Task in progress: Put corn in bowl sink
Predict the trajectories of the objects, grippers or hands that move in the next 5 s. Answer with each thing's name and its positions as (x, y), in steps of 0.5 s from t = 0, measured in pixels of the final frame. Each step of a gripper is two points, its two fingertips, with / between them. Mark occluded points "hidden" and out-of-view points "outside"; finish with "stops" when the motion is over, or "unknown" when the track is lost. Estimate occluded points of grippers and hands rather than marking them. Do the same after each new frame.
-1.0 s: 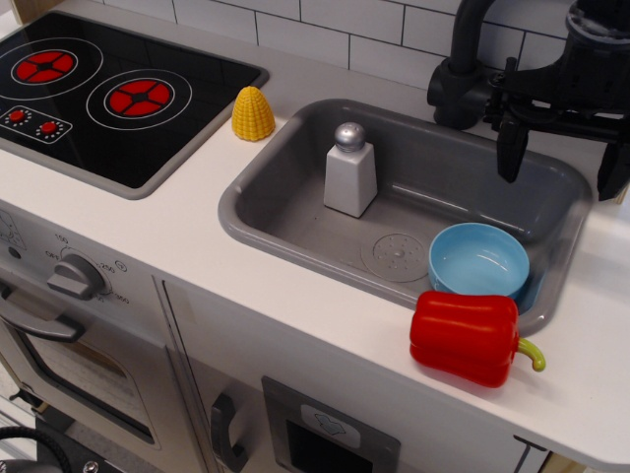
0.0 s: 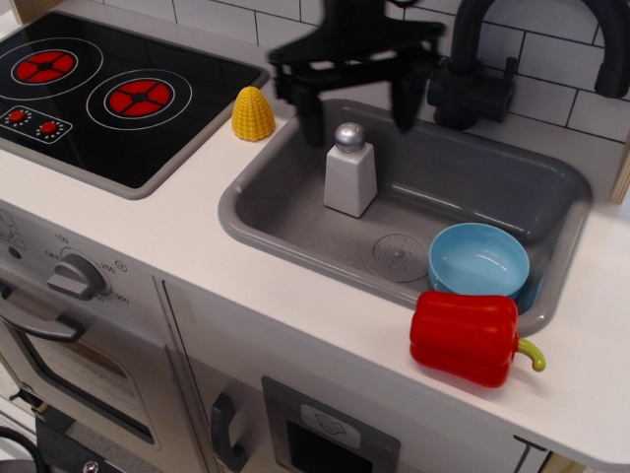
yellow toy corn: (253, 115) (253, 115) (253, 115) (253, 115) (250, 118) (258, 123) (293, 130) (383, 175) (465, 226) (481, 251) (475, 275)
black robot gripper: (314, 145)/(405, 131) (214, 105)/(289, 80) (224, 100)/(281, 68) (225, 132)/(273, 100) (233, 142)/(269, 117) (241, 147)/(277, 123) (269, 155)/(316, 134) (357, 198)/(408, 180) (439, 247)/(489, 232) (458, 264)/(512, 247) (456, 271)/(517, 254)

